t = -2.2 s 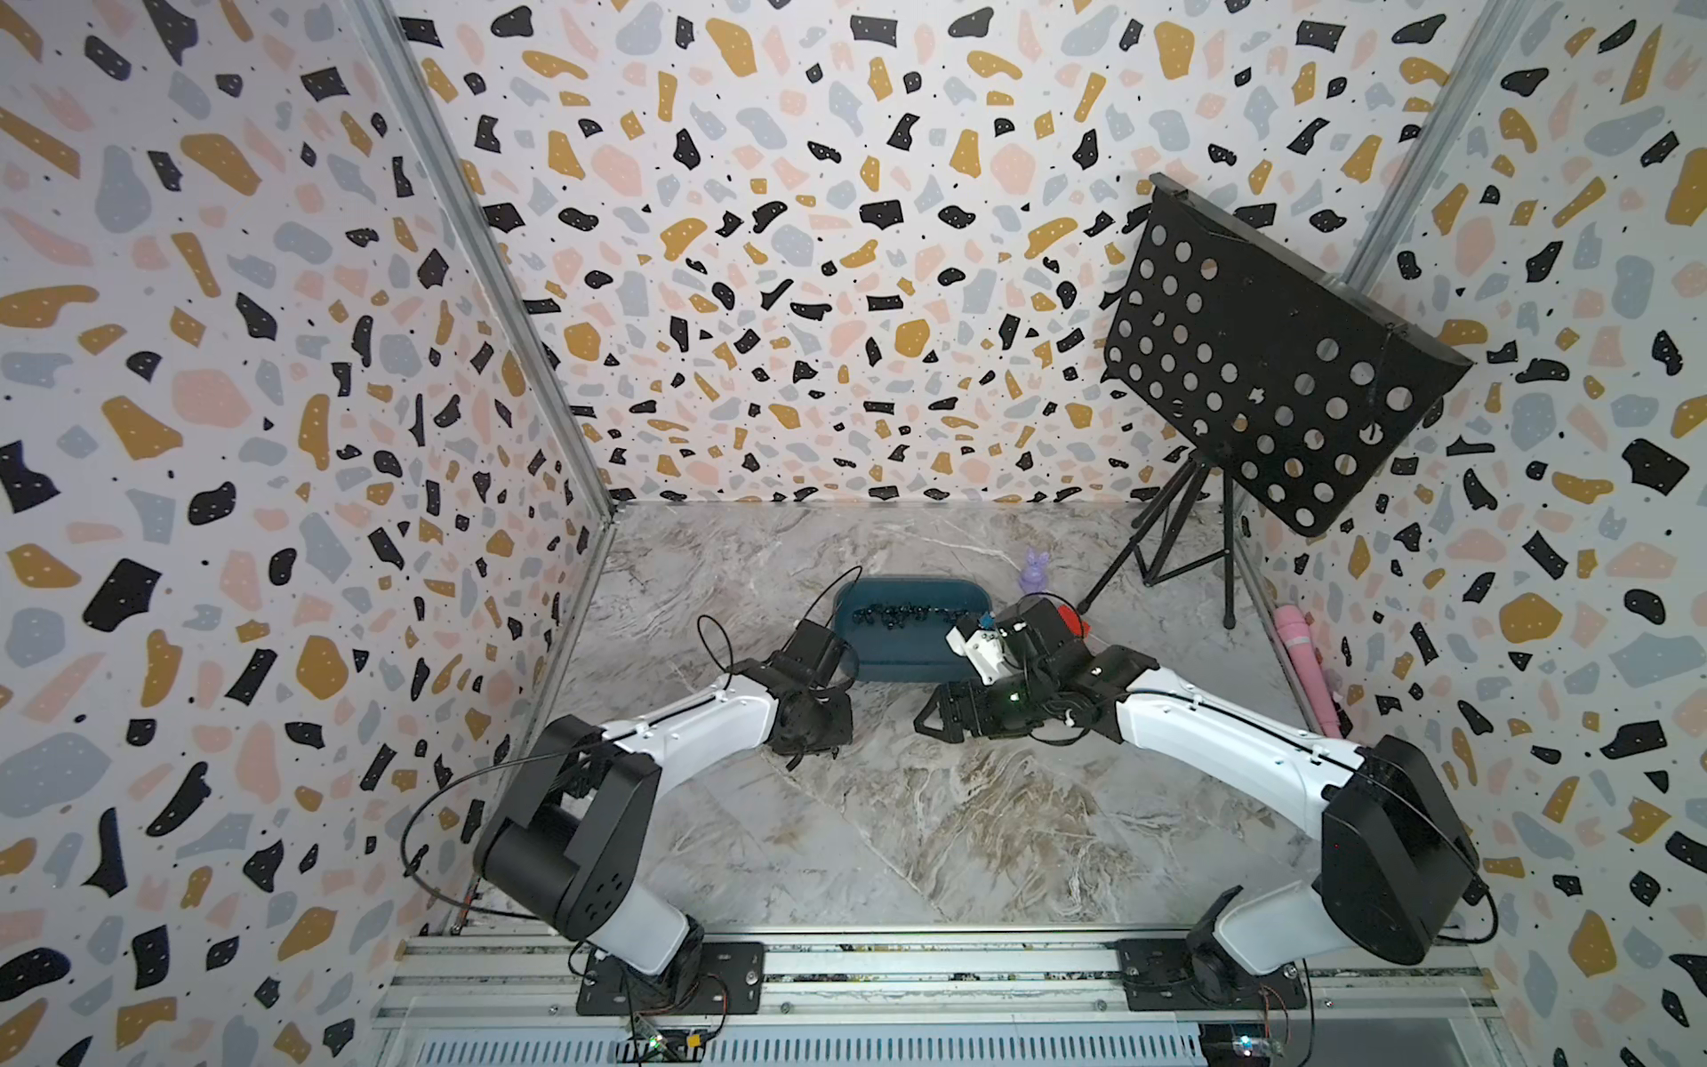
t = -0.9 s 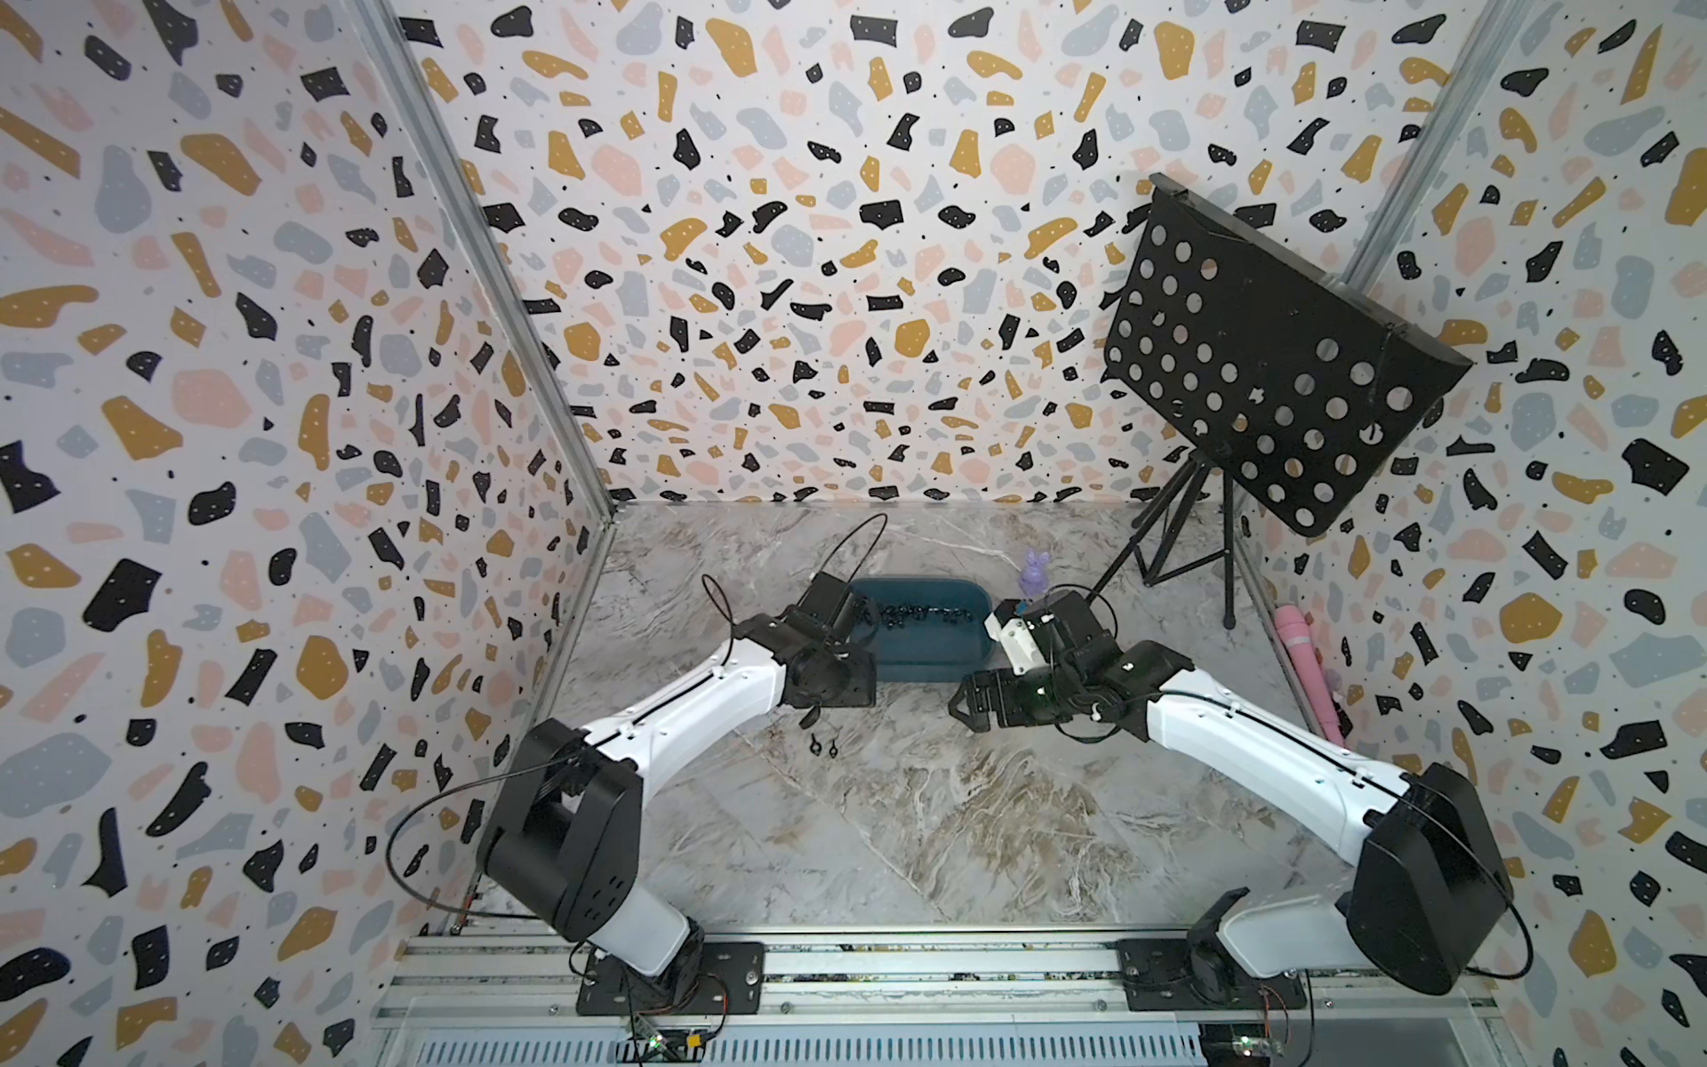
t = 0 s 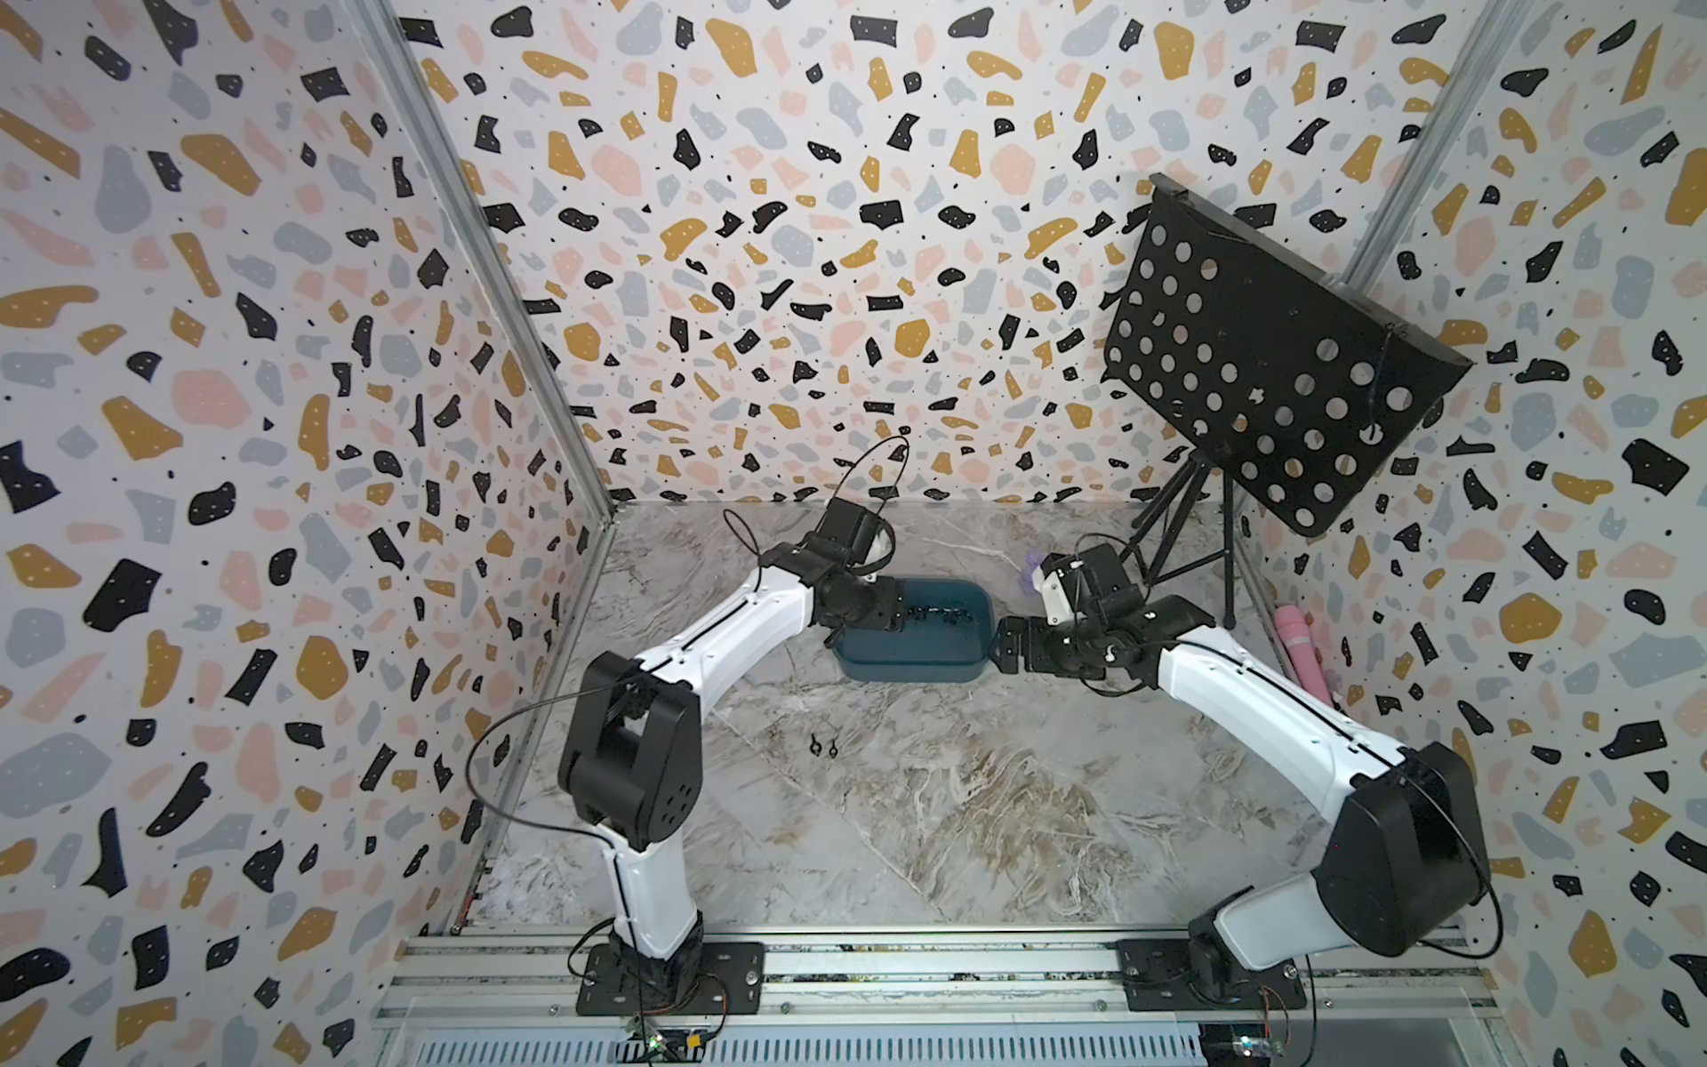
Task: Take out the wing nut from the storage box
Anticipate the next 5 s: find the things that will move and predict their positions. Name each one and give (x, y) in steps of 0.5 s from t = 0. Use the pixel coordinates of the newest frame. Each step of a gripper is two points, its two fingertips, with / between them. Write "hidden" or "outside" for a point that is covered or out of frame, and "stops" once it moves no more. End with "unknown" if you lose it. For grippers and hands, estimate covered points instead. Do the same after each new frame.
small black wing nut: (952, 616) hidden hidden hidden hidden hidden (931, 659) (938, 661) (941, 662) (942, 663) (934, 696)
left gripper: (888, 632)/(907, 622) (936, 624)/(957, 619) (947, 624)/(968, 619) (950, 630)/(963, 624) (950, 630)/(960, 627) (932, 634)/(940, 629) (923, 664)/(923, 654) (932, 666)/(932, 656) (936, 667)/(936, 656) (936, 679)/(940, 656) (888, 684)/(889, 650)
right gripper: (998, 635)/(1003, 670) (1035, 662)/(1048, 694) (1043, 670)/(1056, 702) (1046, 670)/(1059, 702) (1043, 670)/(1056, 702) (1022, 662)/(1036, 690) (982, 643)/(993, 670) (953, 647)/(963, 670) (943, 655)/(949, 667) (942, 658)/(947, 667) (931, 683)/(939, 691)

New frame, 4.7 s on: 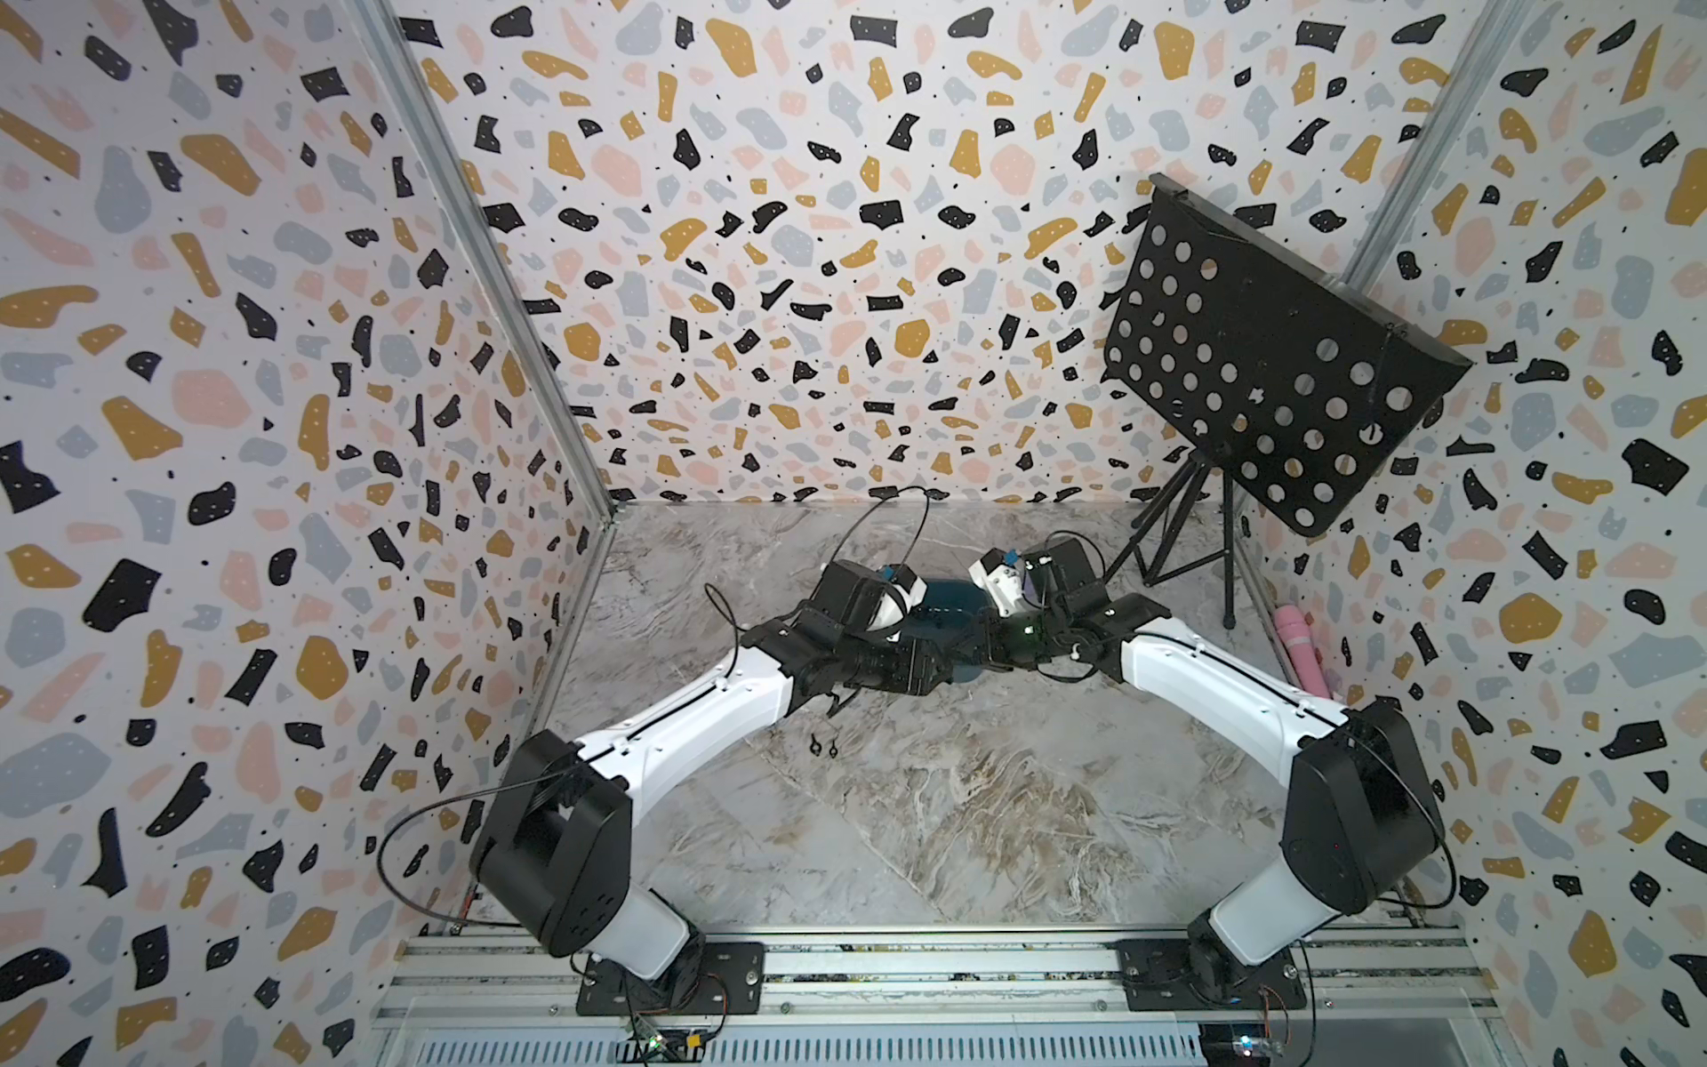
small black wing nut: (942, 664) (923, 716) (888, 741) (861, 745) stops
left gripper: (936, 686)/(942, 656) (853, 691)/(851, 650) (792, 721)/(783, 666) (772, 738)/(761, 685) (765, 747)/(755, 694) (769, 747)/(759, 693) (789, 734)/(781, 678) (830, 684)/(829, 640) (854, 651)/(861, 622) (862, 638)/(878, 622) (870, 626)/(889, 622)
right gripper: (942, 659)/(947, 667) (919, 700)/(928, 707) (881, 729)/(892, 731) (854, 735)/(864, 737) (842, 739)/(855, 742) (849, 720)/(867, 726) (892, 655)/(904, 677) (967, 628)/(971, 665) (998, 625)/(1003, 662) (1002, 630)/(1012, 663) (1005, 635)/(1018, 664)

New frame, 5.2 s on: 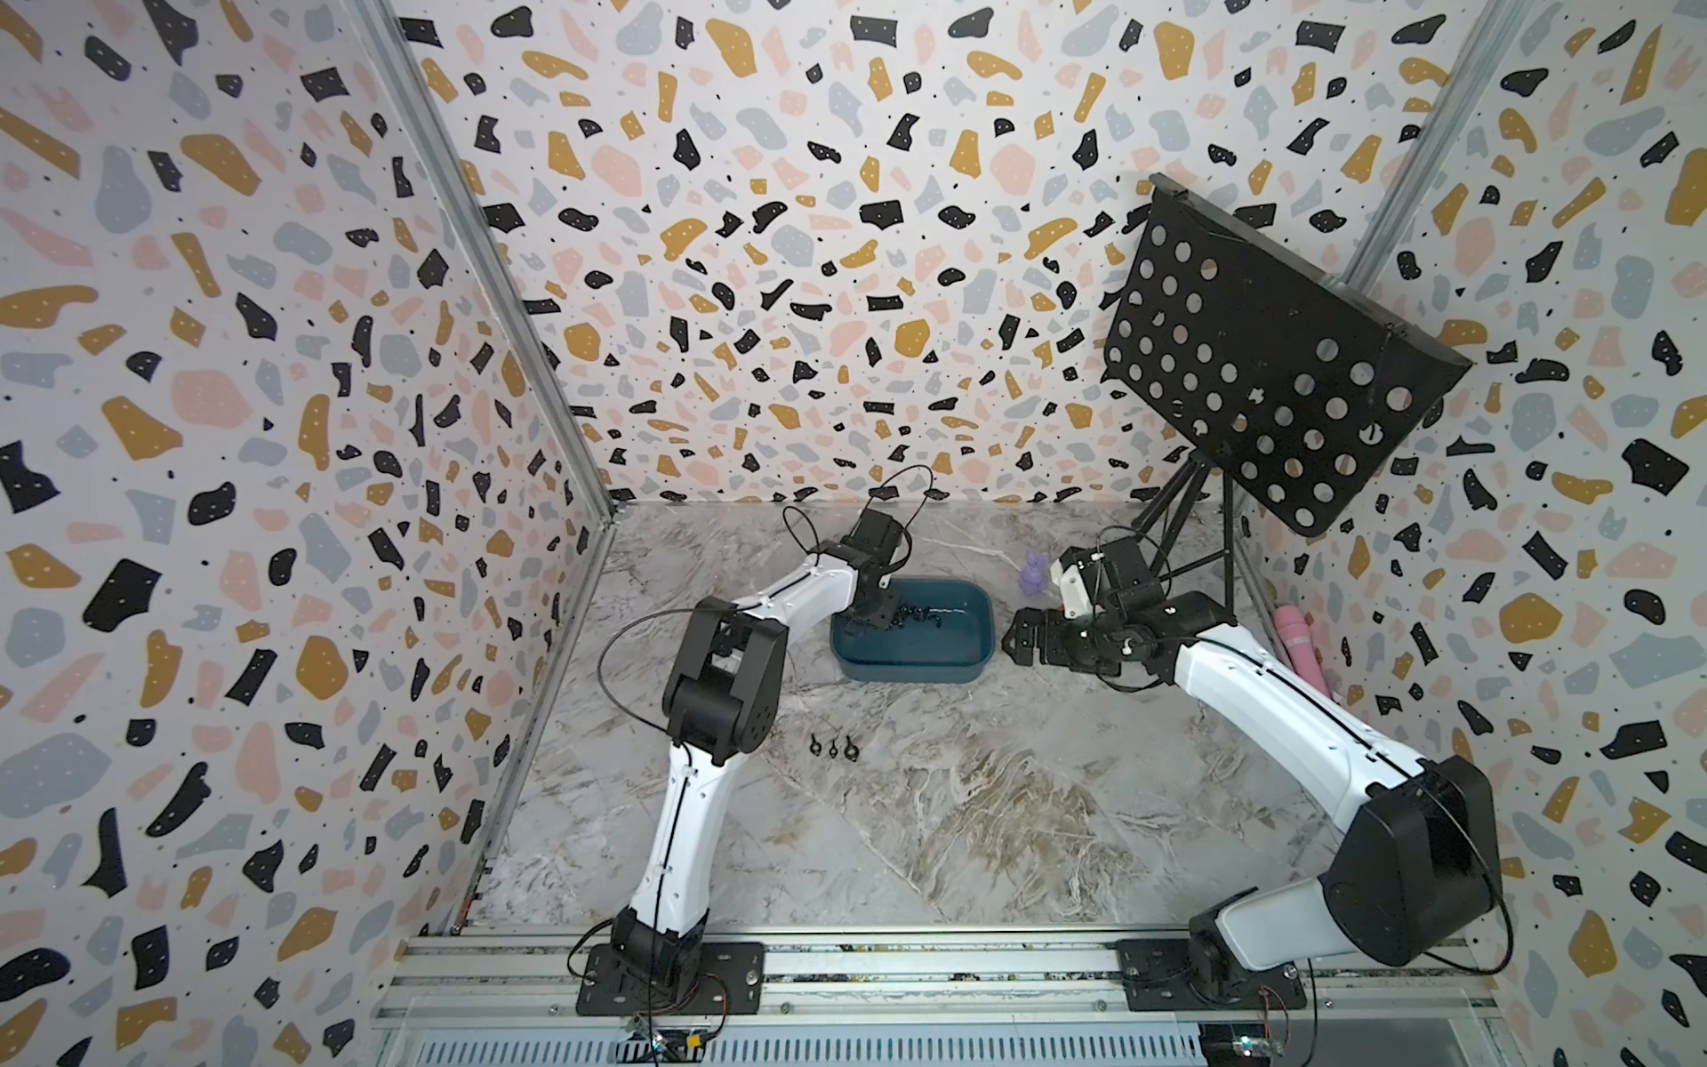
small black wing nut: hidden hidden hidden (939, 651) (941, 654) (942, 656) (942, 666) (921, 712) (891, 740) (874, 746) (868, 750)
left gripper: (872, 624)/(886, 622) (870, 624)/(880, 622) (888, 635)/(896, 627) (926, 653)/(927, 642) (935, 660)/(935, 649) (936, 663)/(936, 649) (924, 678)/(926, 643) (871, 694)/(871, 650) (810, 716)/(802, 666) (785, 736)/(776, 680) (786, 739)/(778, 683)
right gripper: (1003, 635)/(1016, 664) (1000, 635)/(1014, 664) (995, 632)/(1011, 662) (966, 634)/(977, 657) (949, 644)/(958, 662) (944, 650)/(951, 662) (943, 654)/(950, 663) (919, 696)/(929, 701) (888, 724)/(899, 727) (869, 730)/(882, 733) (861, 717)/(878, 725)

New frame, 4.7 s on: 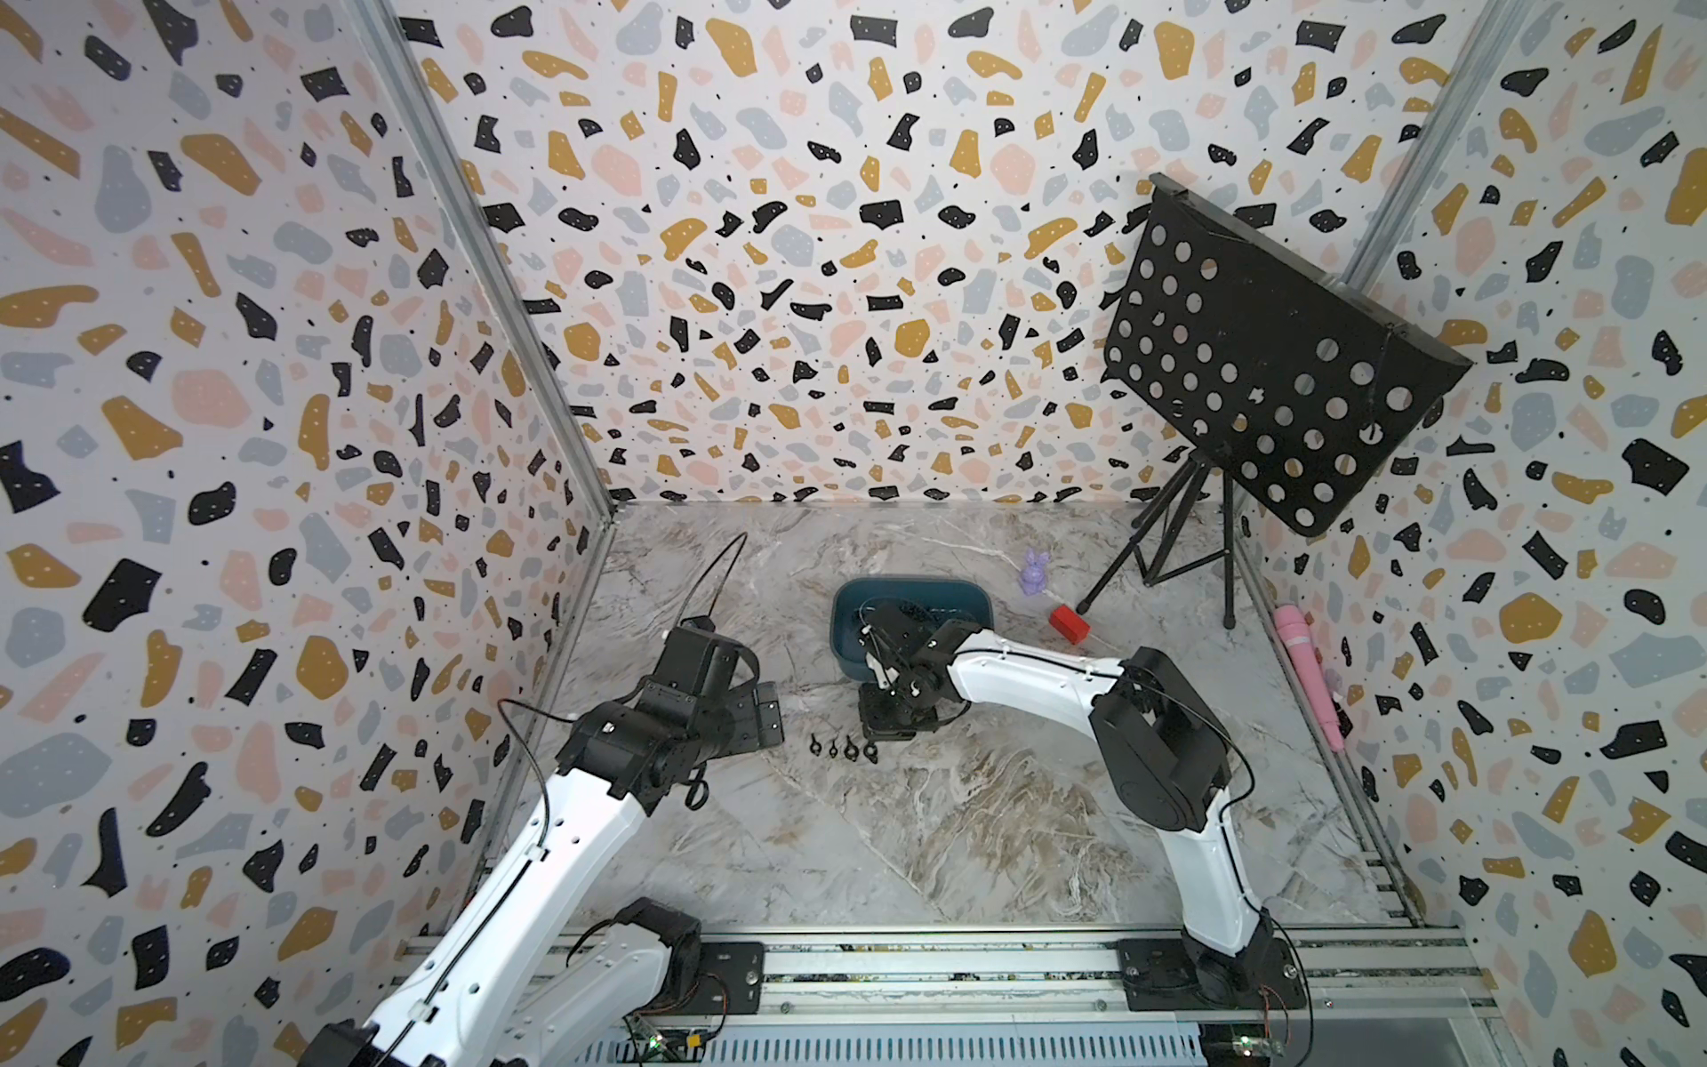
left gripper: (781, 742)/(773, 686) (789, 737)/(781, 681) (827, 697)/(826, 647) (876, 653)/(884, 622) (909, 630)/(931, 622) (915, 627)/(934, 622) (916, 628)/(931, 623) (917, 629)/(929, 624) (918, 632)/(928, 626) (896, 696)/(907, 691) (888, 748)/(899, 745)
right gripper: (864, 734)/(878, 736) (859, 705)/(878, 717) (928, 631)/(934, 666) (990, 622)/(996, 659) (1003, 632)/(1019, 662) (1006, 632)/(1021, 659) (1006, 632)/(1021, 659) (1006, 632)/(1021, 659) (1001, 645)/(1024, 667) (998, 663)/(1026, 684) (993, 680)/(1025, 702)

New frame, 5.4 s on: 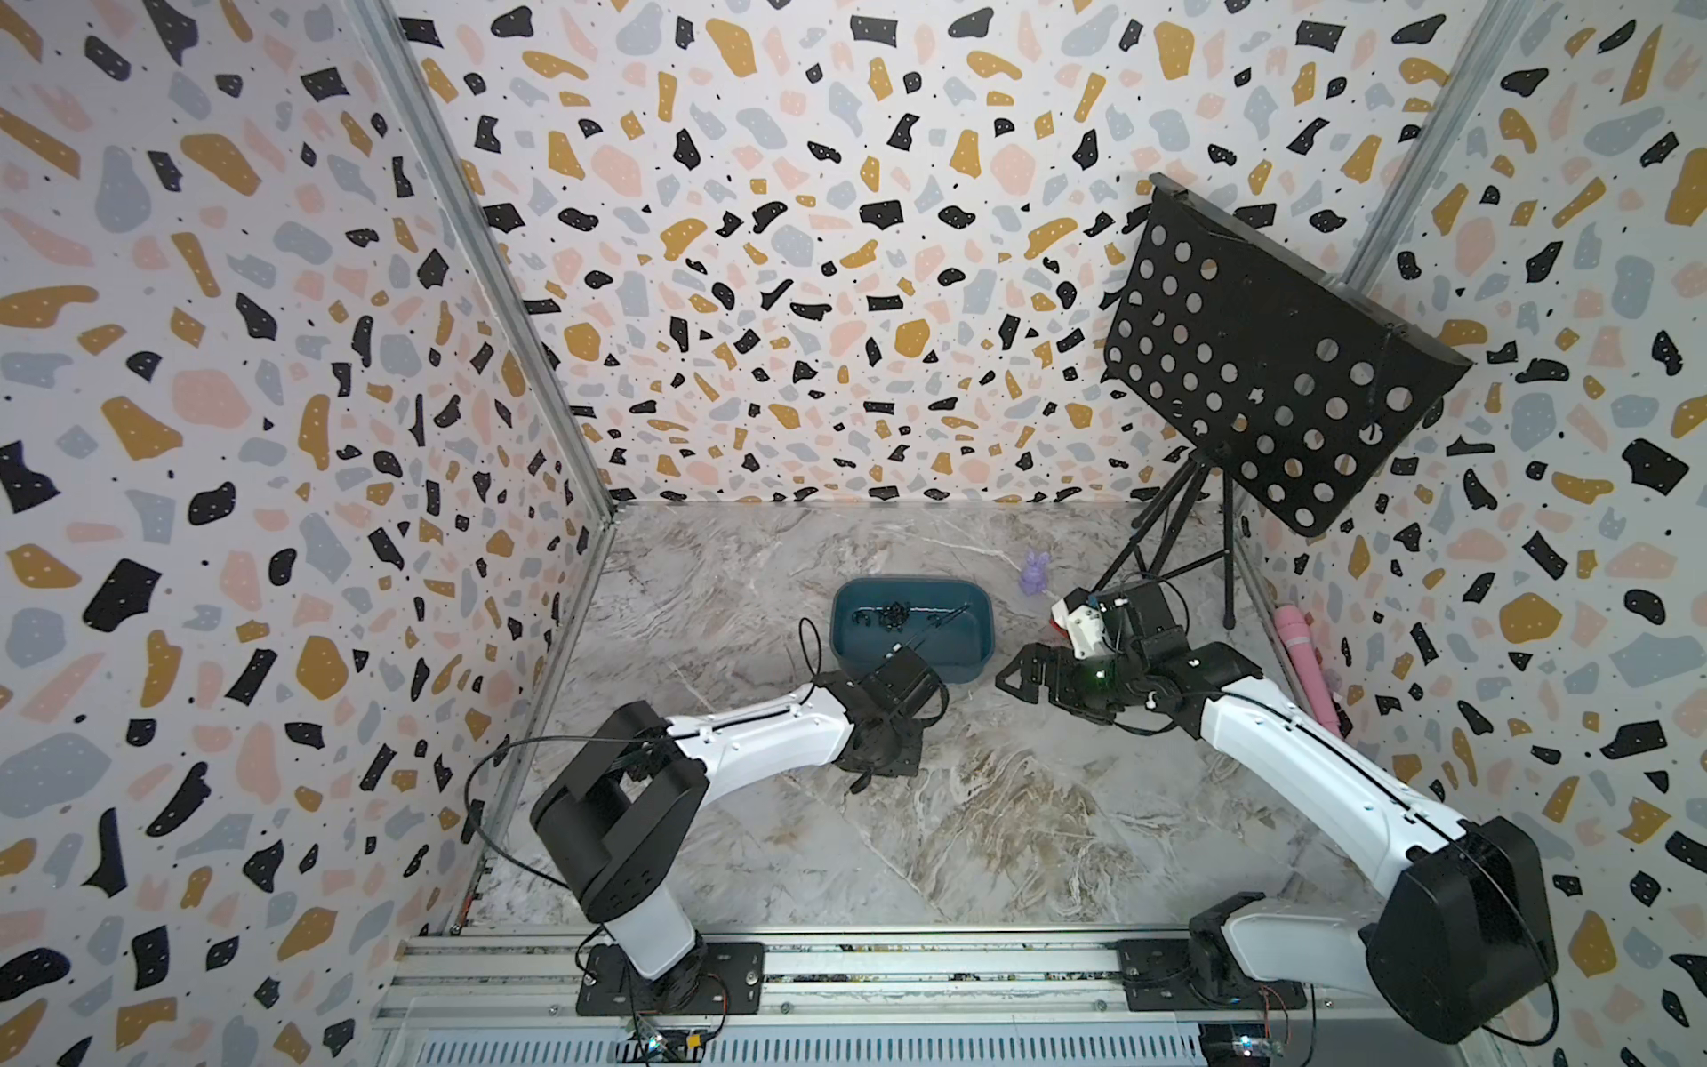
left gripper: (888, 763)/(899, 760) (886, 766)/(896, 763) (887, 764)/(903, 762) (888, 763)/(909, 760) (865, 719)/(876, 695) (842, 676)/(842, 629) stops
right gripper: (995, 680)/(1027, 702) (995, 680)/(1027, 702) (997, 682)/(1028, 703) (1000, 683)/(1029, 704) (978, 653)/(998, 676) (957, 622)/(966, 648) (937, 618)/(950, 636) stops

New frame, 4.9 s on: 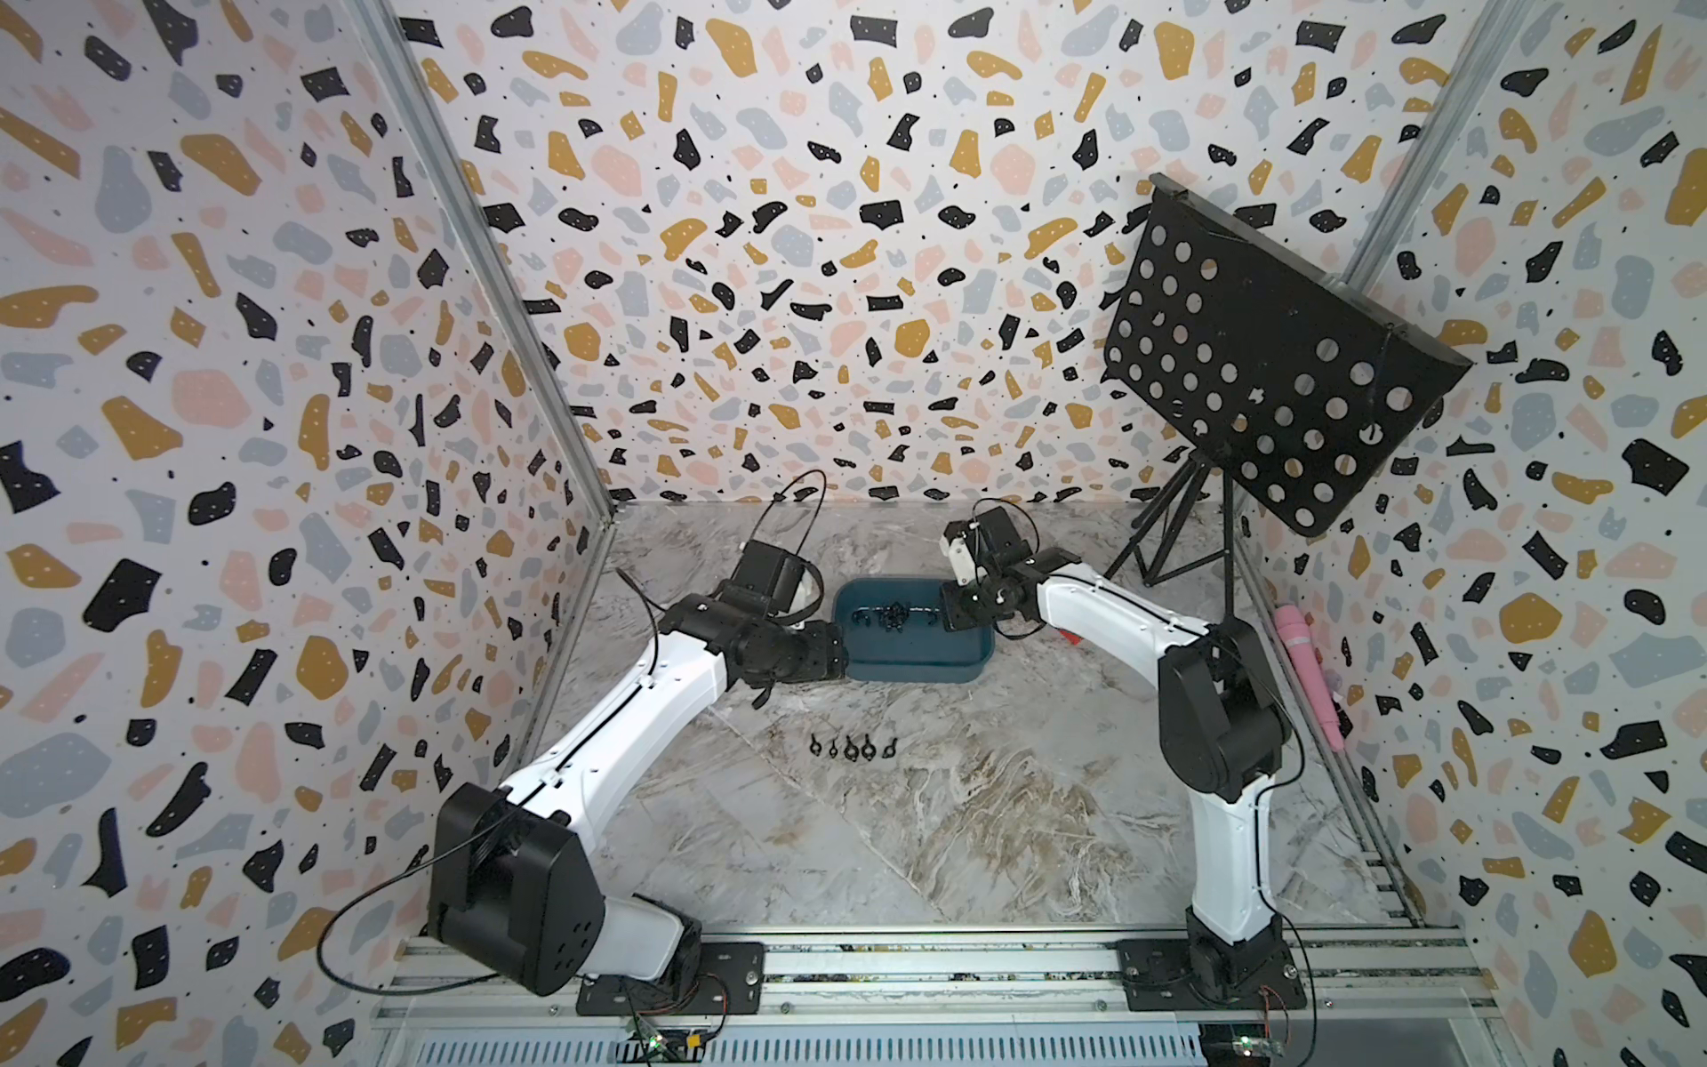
left gripper: (848, 670)/(845, 630) (850, 670)/(847, 626) (849, 670)/(847, 624) (848, 670)/(845, 624) (847, 668)/(844, 624) (852, 656)/(847, 615) (875, 634)/(865, 597) (902, 623)/(889, 593) (911, 622)/(900, 596) (912, 620)/(905, 602) (912, 617)/(908, 607)

